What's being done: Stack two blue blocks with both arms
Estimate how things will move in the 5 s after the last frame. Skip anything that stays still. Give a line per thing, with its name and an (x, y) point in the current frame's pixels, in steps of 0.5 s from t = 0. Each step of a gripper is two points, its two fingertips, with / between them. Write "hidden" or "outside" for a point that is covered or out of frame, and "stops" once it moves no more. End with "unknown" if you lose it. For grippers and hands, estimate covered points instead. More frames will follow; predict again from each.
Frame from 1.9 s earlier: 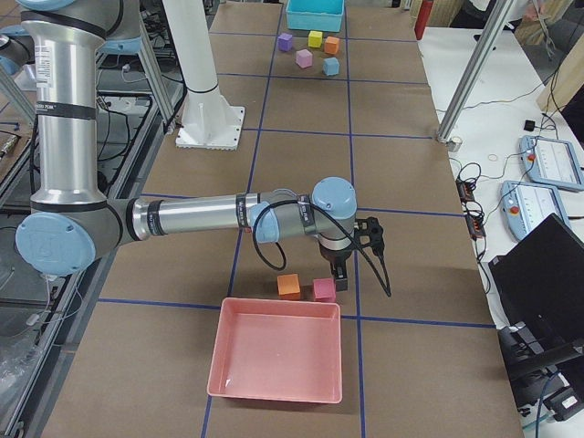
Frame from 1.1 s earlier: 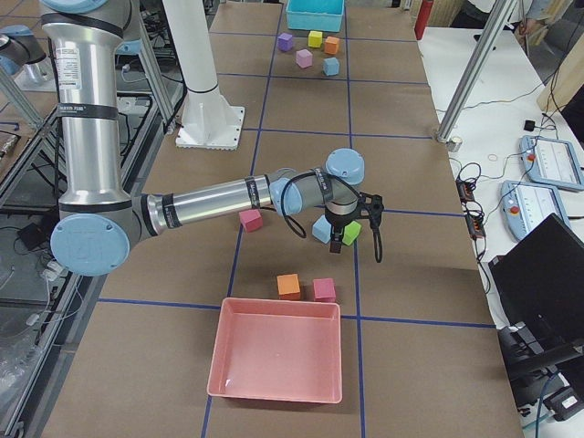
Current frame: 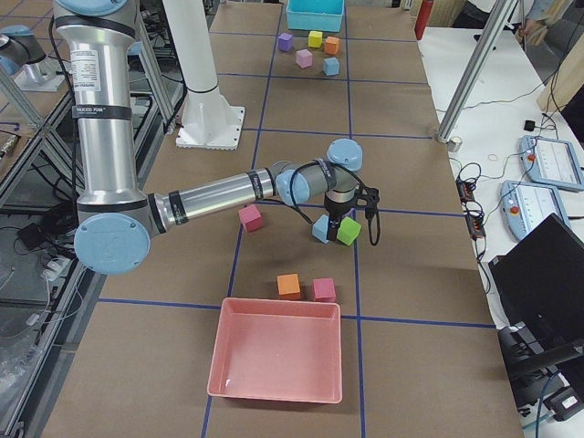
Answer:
robot's right gripper: (337, 215)/(332, 238) (332, 207)/(327, 229) (333, 204)/(328, 225) (334, 208)/(328, 229) (334, 208)/(328, 228) (333, 214)/(326, 234) (334, 216)/(326, 235) (333, 215)/(325, 234) (332, 217)/(324, 236) stops

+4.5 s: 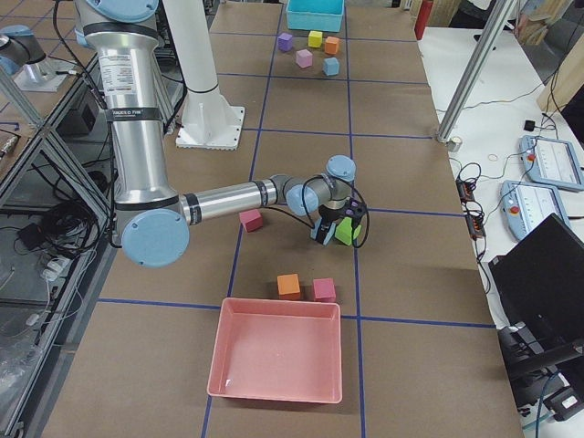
light blue block: (323, 231) (323, 231) (323, 228) (323, 222) (324, 215) (318, 200) (316, 178) (319, 154) (321, 132) (323, 124) (326, 118)
robot's right gripper: (329, 222)/(320, 241) (328, 220)/(319, 238) (326, 225)/(319, 241) (327, 224)/(321, 236) (328, 214)/(323, 227) (321, 196)/(318, 209) (316, 173)/(314, 185) (320, 146)/(321, 157) (320, 127)/(323, 137) (321, 120)/(325, 129) (323, 115)/(327, 124)

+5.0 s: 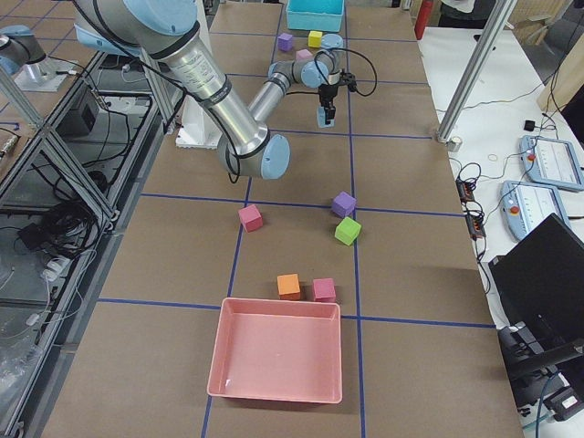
light blue block: (326, 118) (321, 118) (316, 119) (313, 120) (310, 121) stops
robot's left gripper: outside outside outside outside outside outside outside outside (340, 12)/(344, 20) (335, 40)/(339, 49) (336, 52)/(339, 60)
robot's right gripper: (323, 115)/(327, 124) (322, 117)/(324, 125) (316, 116)/(317, 125) (310, 118)/(311, 126) (307, 119)/(308, 127) (307, 117)/(308, 128) (308, 111)/(309, 125) (318, 102)/(320, 116) (331, 113)/(336, 129) (342, 127)/(349, 143) (342, 130)/(350, 146)

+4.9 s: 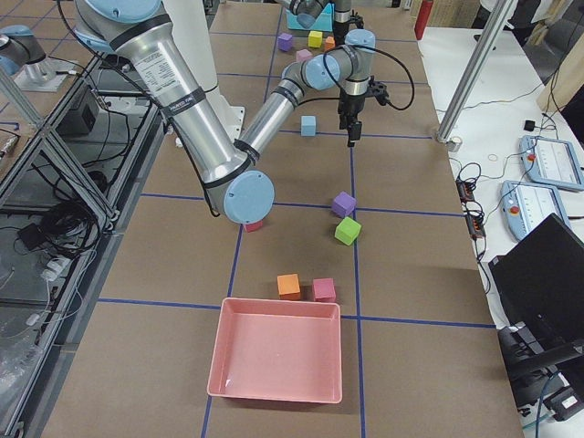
robot's left gripper: (336, 51)/(339, 60) (335, 53)/(339, 62) (332, 56)/(336, 65) (330, 57)/(335, 66) (326, 59)/(331, 69) (326, 63)/(329, 70) (328, 63)/(330, 69) (337, 70)/(338, 76) (330, 85)/(330, 92) (325, 99)/(324, 106) (318, 105)/(318, 112)

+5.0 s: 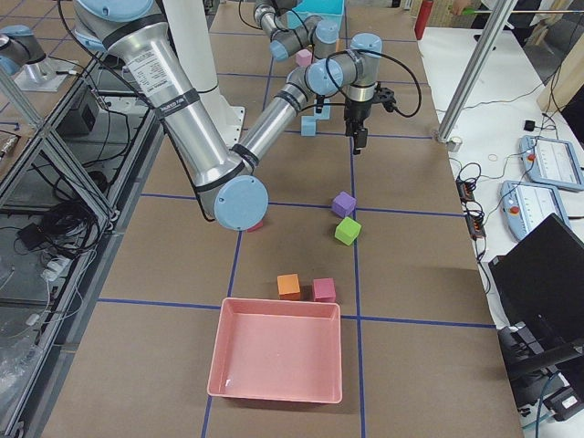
light blue block: (322, 110) (319, 112) (317, 113) (316, 113) (313, 113) (311, 112) stops
robot's left gripper: (318, 106)/(317, 113) (315, 108)/(314, 115) (314, 107)/(313, 114) (311, 108)/(310, 115) (306, 108)/(304, 115) (305, 108)/(304, 115) (305, 108)/(304, 115) (305, 107)/(304, 116) (305, 103)/(303, 114) (308, 94)/(307, 106) (328, 69)/(325, 80)
robot's right gripper: (348, 136)/(356, 153) (348, 137)/(356, 154) (348, 138)/(355, 155) (348, 139)/(355, 156) (348, 139)/(355, 156) (348, 139)/(355, 156) (348, 139)/(355, 156) (348, 139)/(355, 156) (348, 139)/(355, 156) (348, 140)/(355, 157) (354, 157)/(363, 176)

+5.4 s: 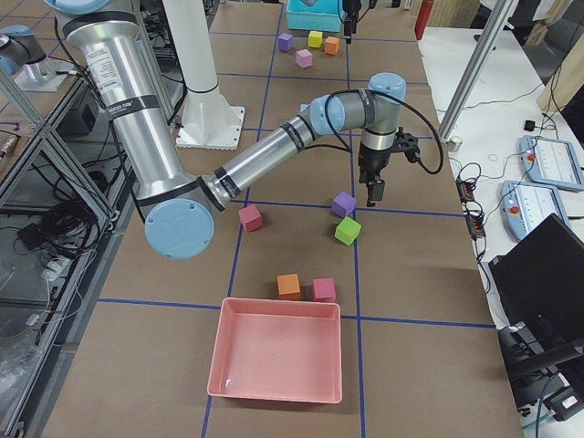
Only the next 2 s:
robot's left gripper: (351, 35)/(346, 45) (362, 3)/(357, 13) outside outside outside
robot's right gripper: (362, 182)/(370, 204) (362, 220)/(368, 248) (348, 246)/(352, 276) (337, 255)/(341, 286) (339, 251)/(344, 281)

